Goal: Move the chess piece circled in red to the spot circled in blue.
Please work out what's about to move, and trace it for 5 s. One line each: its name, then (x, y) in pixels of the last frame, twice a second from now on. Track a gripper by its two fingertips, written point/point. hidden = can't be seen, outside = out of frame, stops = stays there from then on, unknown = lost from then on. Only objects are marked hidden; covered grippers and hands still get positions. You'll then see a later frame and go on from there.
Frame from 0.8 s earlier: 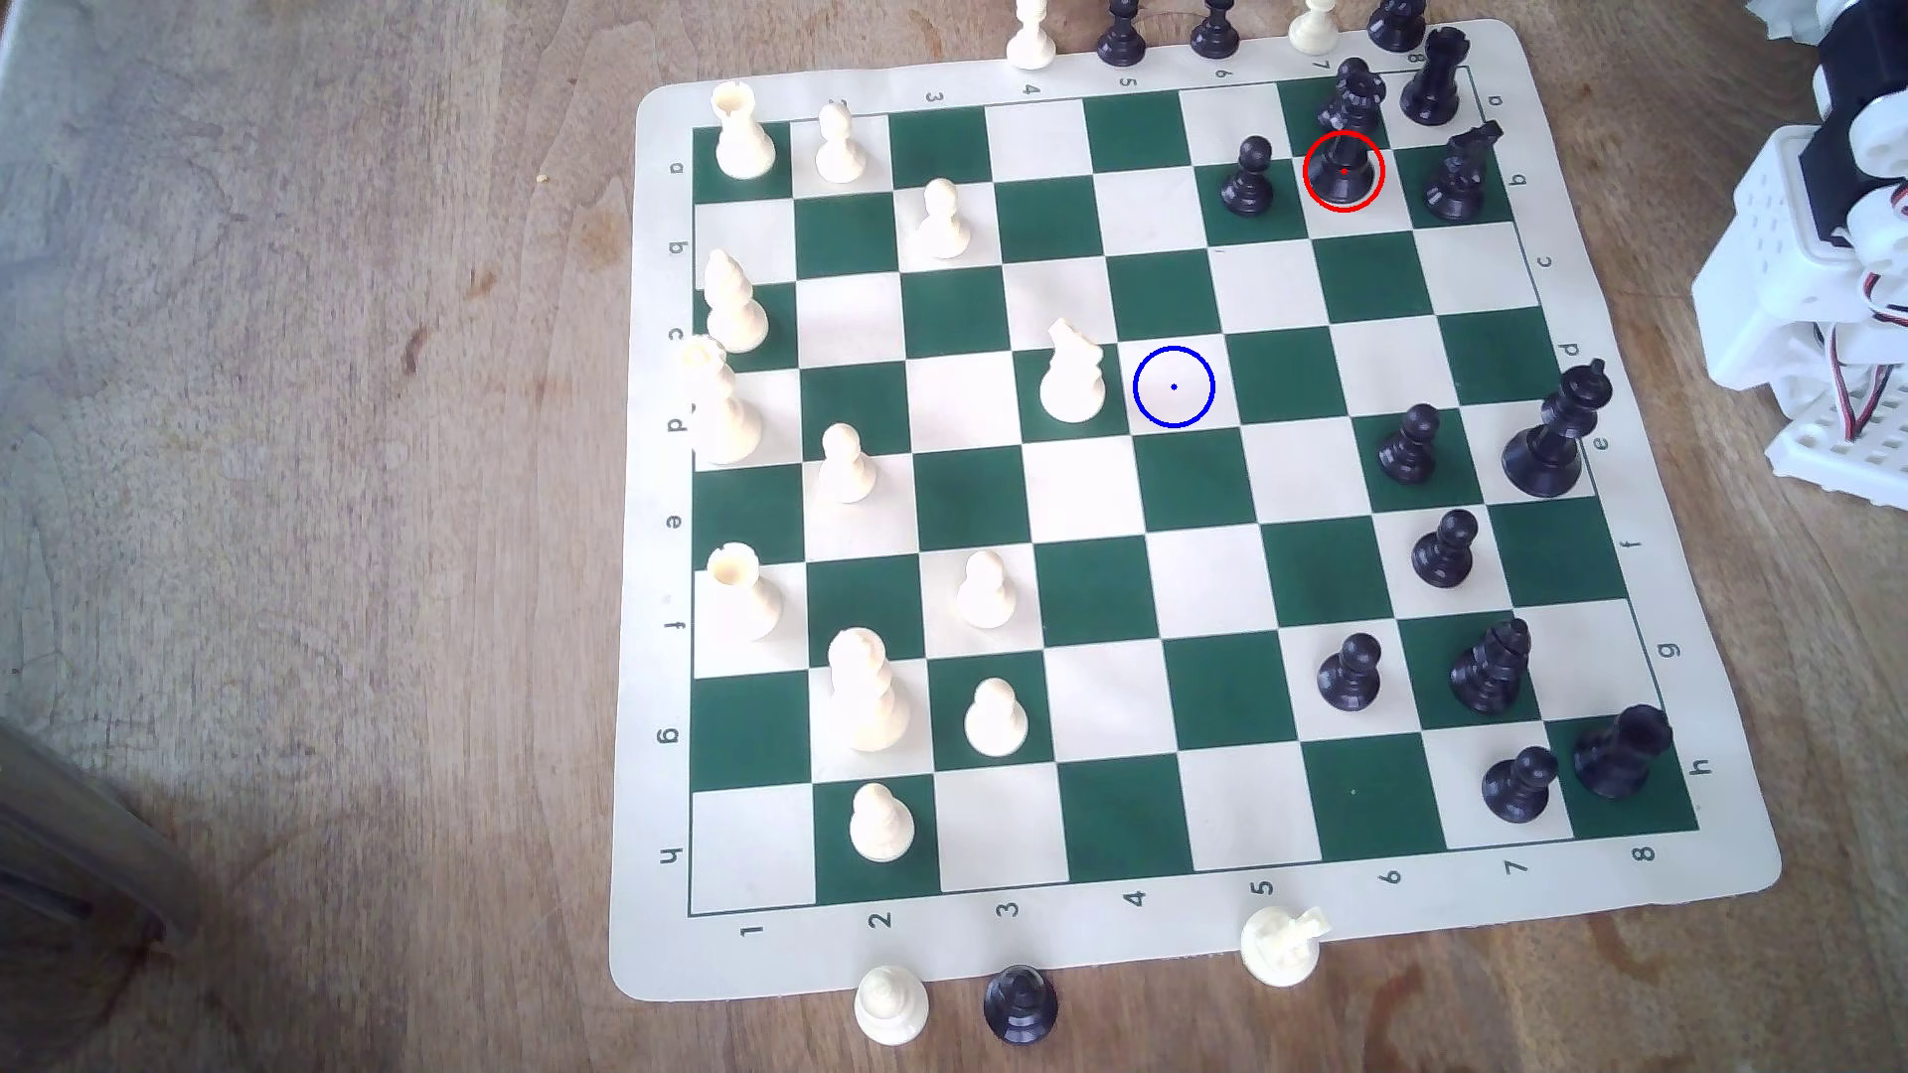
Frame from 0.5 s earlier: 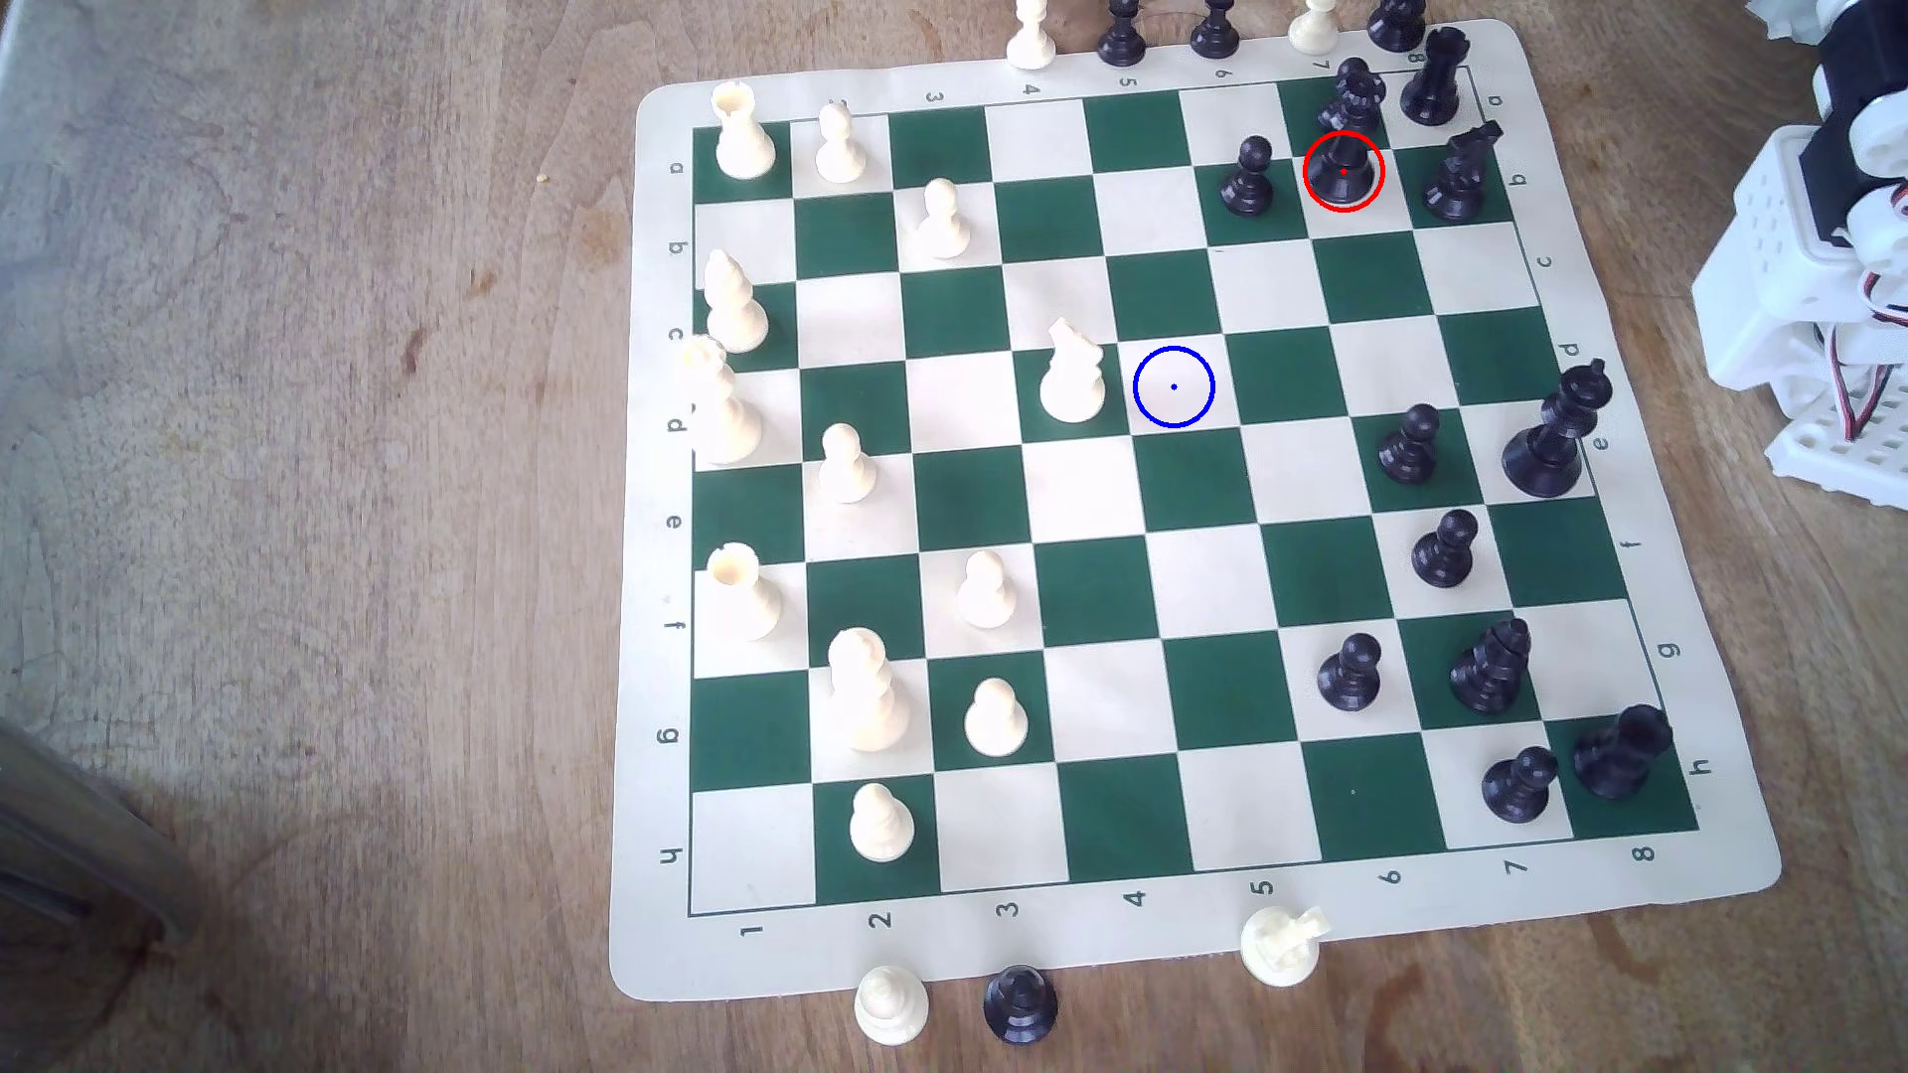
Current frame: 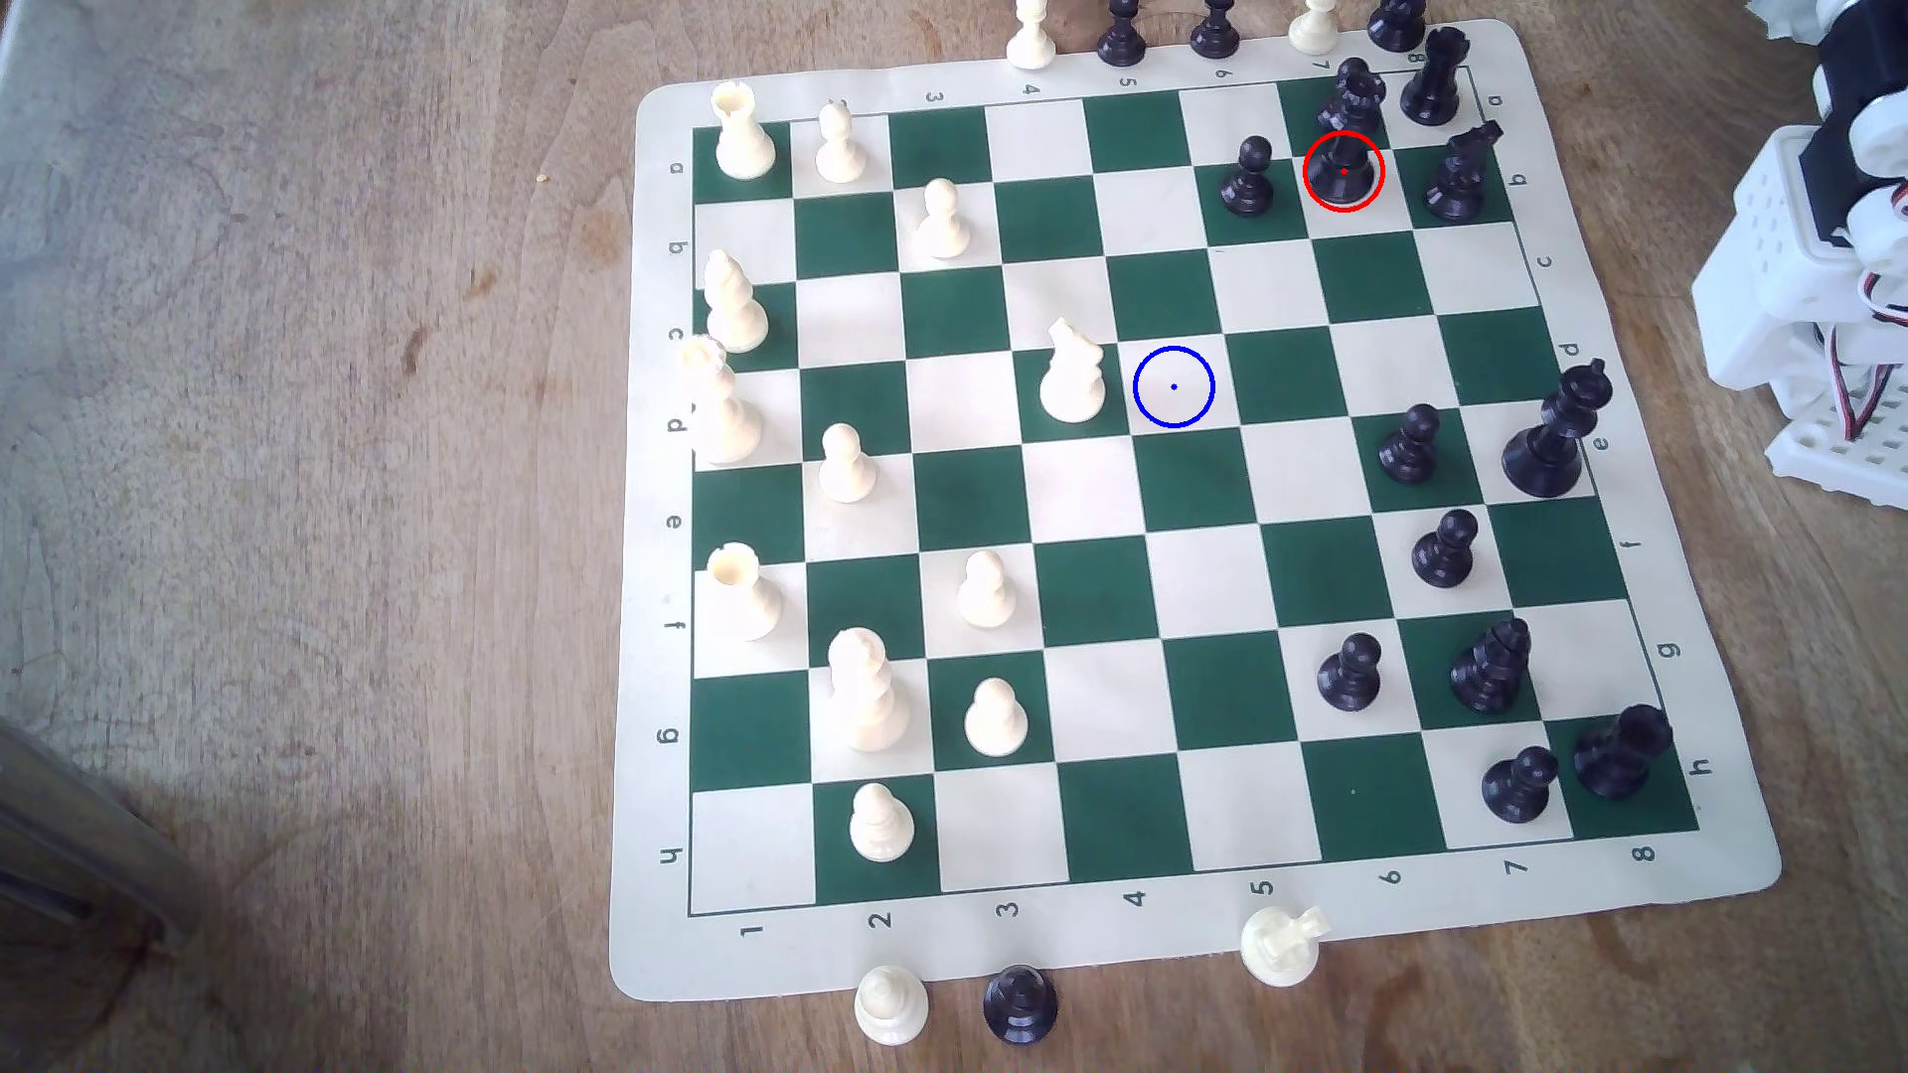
black chess bishop: (1342, 167) (1342, 167) (1342, 167) (1342, 167) (1342, 167) (1342, 167) (1342, 167) (1352, 168) (1365, 170) (1264, 218) (1196, 384)
gripper: outside outside outside outside (1384, 83)/(1400, 53) (1341, 111)/(1360, 78) (1337, 123)/(1354, 91) (1325, 115)/(1339, 89) (1349, 128)/(1356, 114) (1257, 182)/(1260, 165) (1189, 364)/(1188, 346)

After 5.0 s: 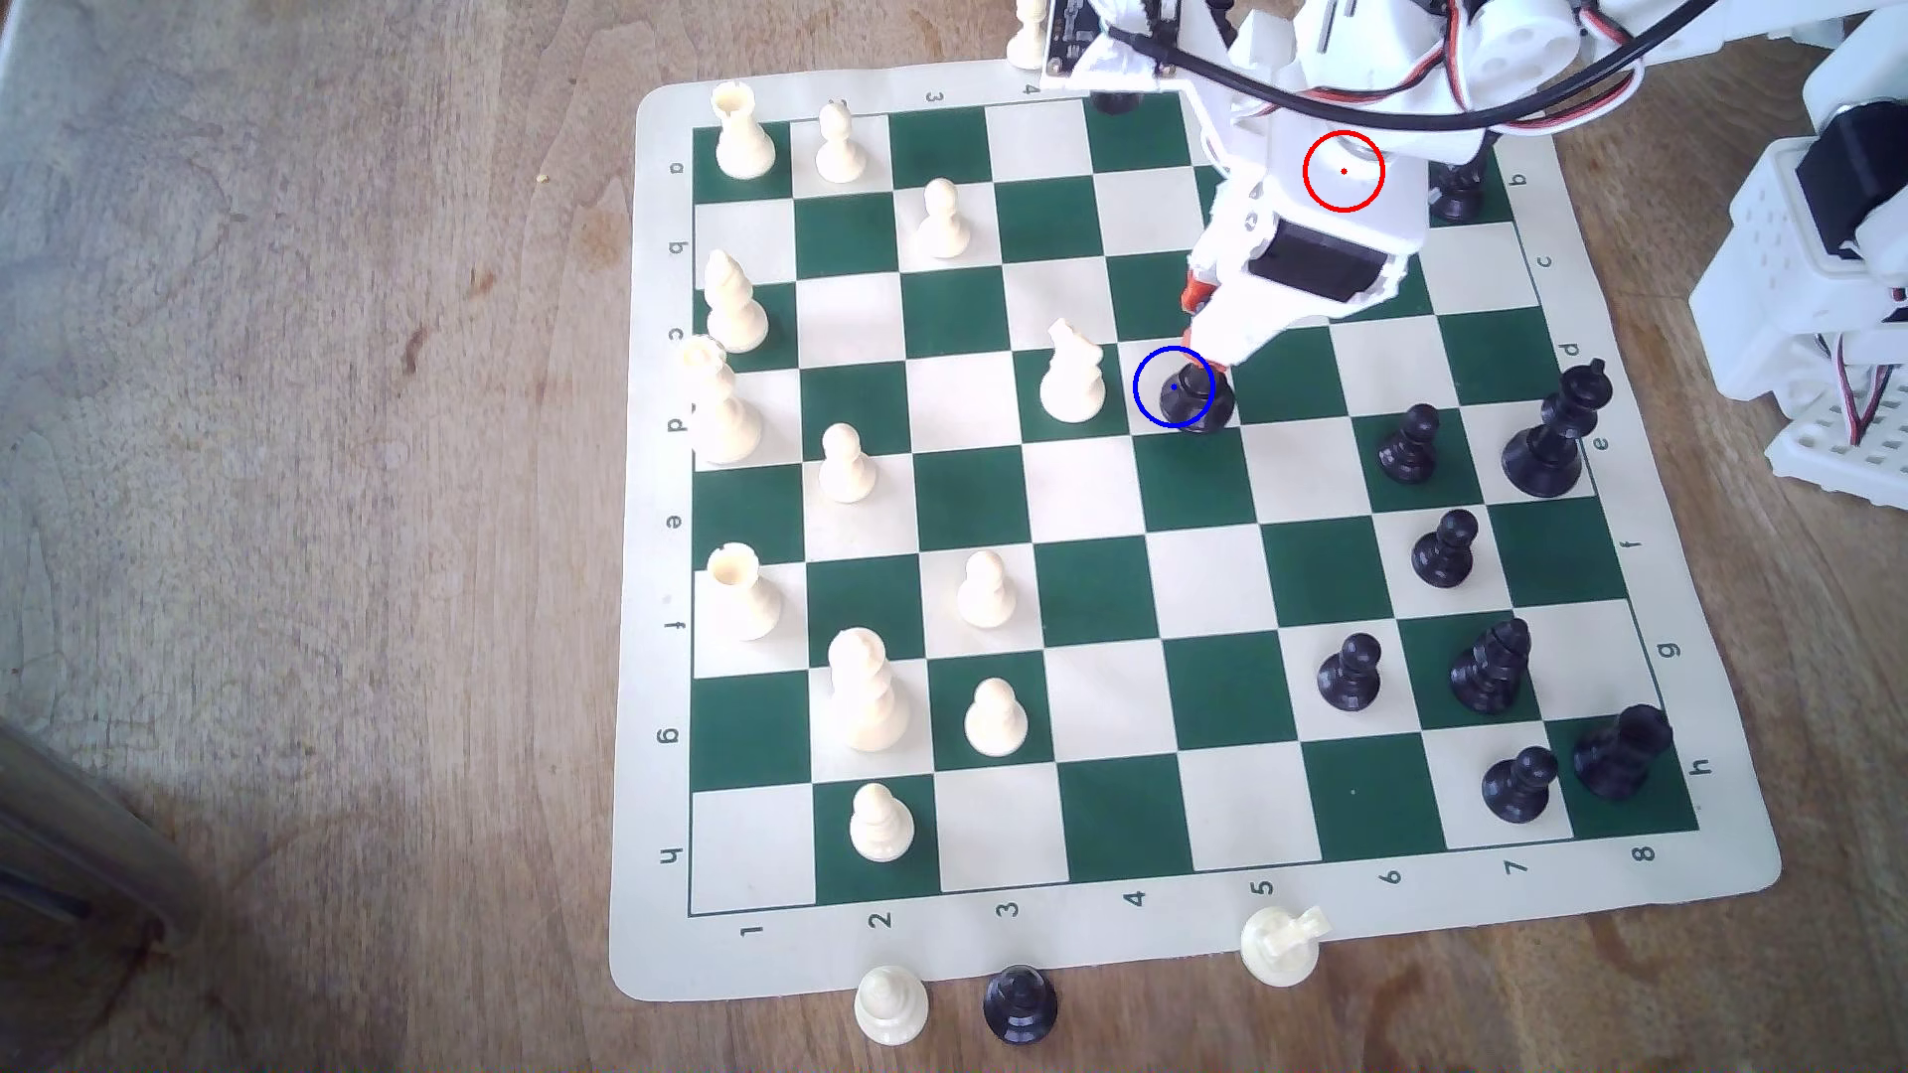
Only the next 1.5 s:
gripper: (1189, 364)/(1188, 346) (1174, 350)/(1173, 332) (1150, 337)/(1149, 319) (1177, 349)/(1174, 313)

